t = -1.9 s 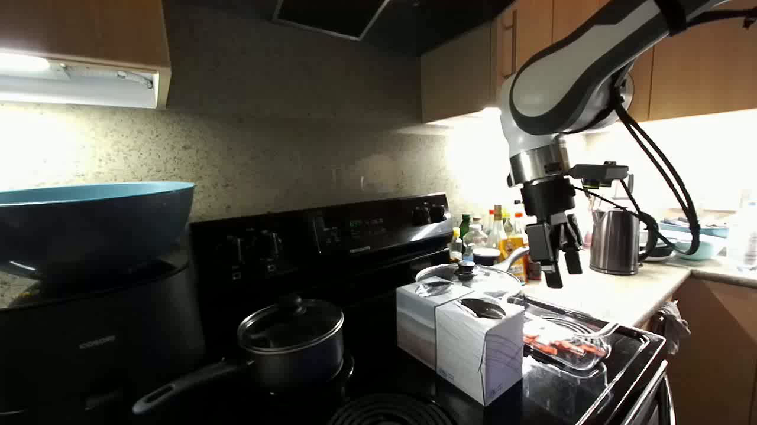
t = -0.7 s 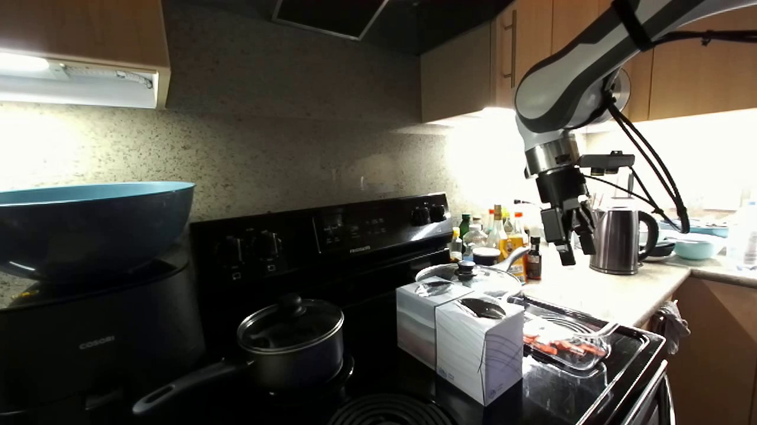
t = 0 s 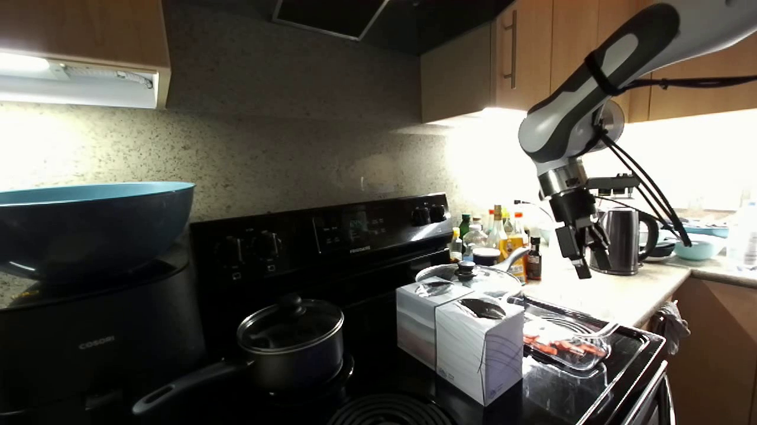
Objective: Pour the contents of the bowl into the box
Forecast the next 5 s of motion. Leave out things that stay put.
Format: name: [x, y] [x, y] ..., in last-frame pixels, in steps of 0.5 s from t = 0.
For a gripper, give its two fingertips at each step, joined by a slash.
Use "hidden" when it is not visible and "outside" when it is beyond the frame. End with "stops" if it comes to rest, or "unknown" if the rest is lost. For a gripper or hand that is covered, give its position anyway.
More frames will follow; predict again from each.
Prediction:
clear plastic bowl: [562, 332] [562, 332] [562, 332] [562, 332] [562, 332] [562, 332] [562, 332] [562, 332] [555, 325] [541, 304] [525, 278]
red wrapped candies: [562, 347] [562, 347] [562, 347] [562, 347] [562, 349] [562, 350] [562, 351] [562, 351] [557, 344] [545, 325] [528, 302]
gripper: [608, 270]/[588, 279] [598, 285]/[579, 295] [597, 286]/[578, 297] [596, 299]/[585, 305] [590, 303]/[588, 304] [593, 300]/[585, 305] [591, 299]/[575, 309] [589, 315]/[579, 323] [579, 311]/[577, 312] [567, 289]/[565, 290] [552, 265]/[550, 266]

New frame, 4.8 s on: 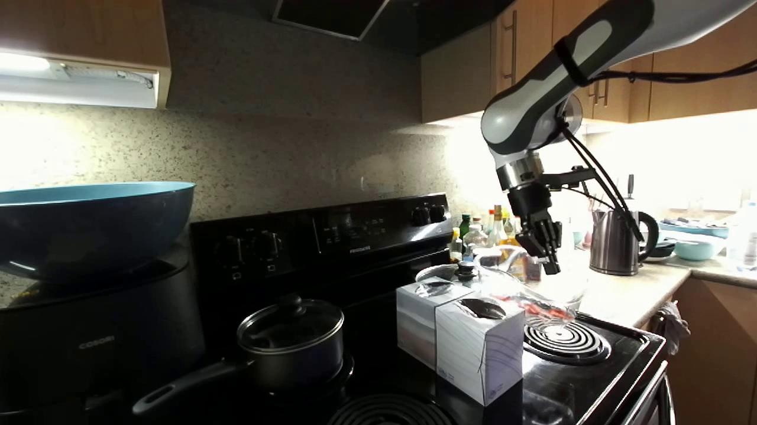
clear plastic bowl: [530, 283] [519, 269] [506, 263] [492, 258] [482, 248] [475, 239] [473, 253] [457, 250] [442, 248] [433, 250] [449, 241]
red wrapped candies: [536, 308] [517, 294] [507, 289] [497, 284] [487, 272] [481, 260] [483, 272] [472, 269] [459, 268] [440, 280] [445, 297]
gripper: [556, 274]/[554, 275] [548, 253]/[546, 255] [533, 244]/[530, 246] [515, 237]/[512, 240] [512, 232]/[509, 235] [504, 216]/[500, 219] [502, 229]/[499, 232] [491, 223]/[488, 226] [464, 221]/[461, 224] [437, 231]/[434, 235] [477, 194]/[474, 197]

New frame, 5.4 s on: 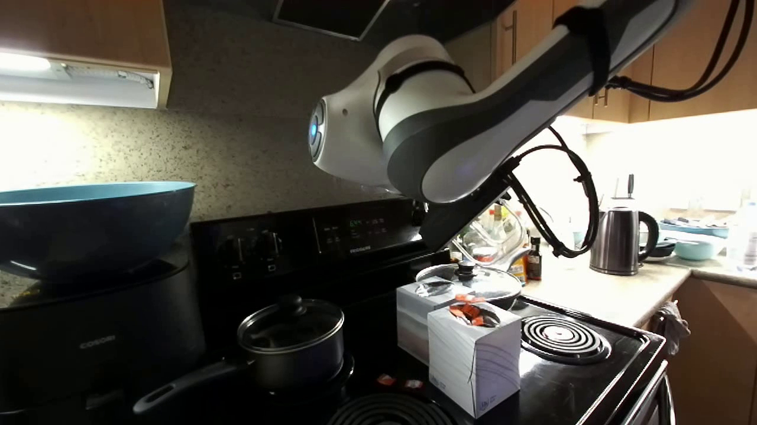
clear plastic bowl: [481, 227] [491, 238] [500, 250] [503, 247] [505, 244] [509, 254] [514, 263] [527, 278] [573, 312] [578, 318] [574, 324]
gripper: [505, 195]/[502, 198] [515, 205]/[512, 208] [520, 216]/[517, 219] [522, 209]/[515, 218] [525, 205]/[514, 219] [520, 212]/[507, 228] [515, 232]/[512, 235] [563, 259]/[559, 262] [611, 298]/[607, 300] [609, 297]/[606, 299] [597, 314]/[594, 316]

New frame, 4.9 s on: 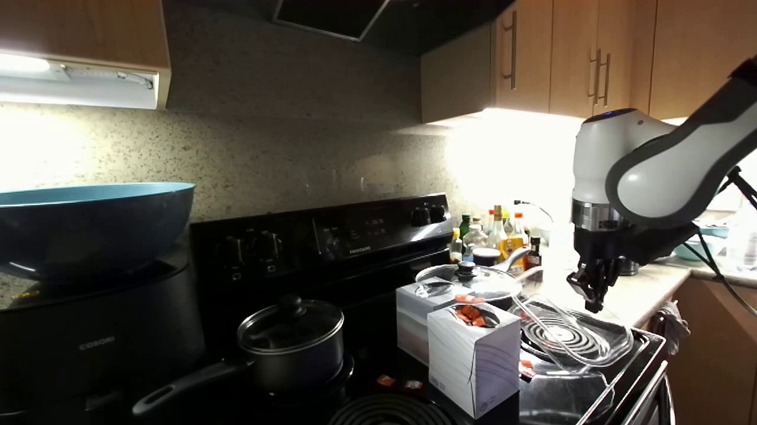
clear plastic bowl: [572, 321] [587, 340] [602, 342] [585, 335] stops
gripper: [596, 308]/[593, 310] [614, 325]/[611, 327] [634, 323]/[631, 324] [612, 310]/[608, 312] [601, 300]/[581, 312] [593, 256]/[565, 285] [566, 234]/[542, 271] [528, 241]/[507, 277] [515, 266]/[500, 303] [495, 273]/[481, 311] [490, 287]/[478, 321]

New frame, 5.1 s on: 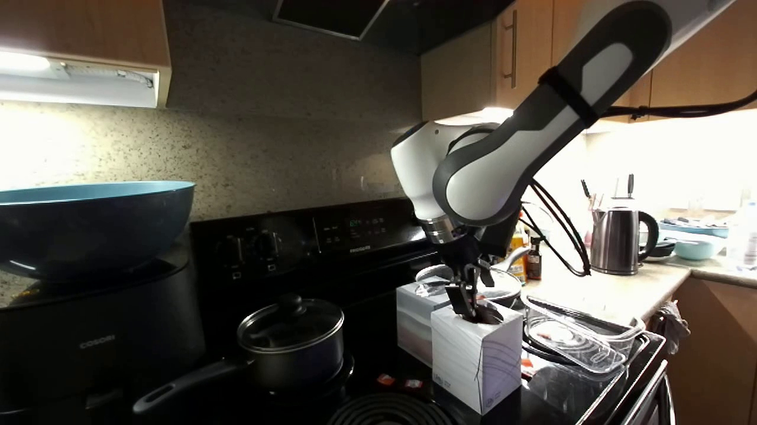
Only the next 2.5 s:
gripper: [490, 288]/[478, 321] [486, 282]/[474, 314] [474, 256]/[461, 288] [475, 242]/[459, 274] stops

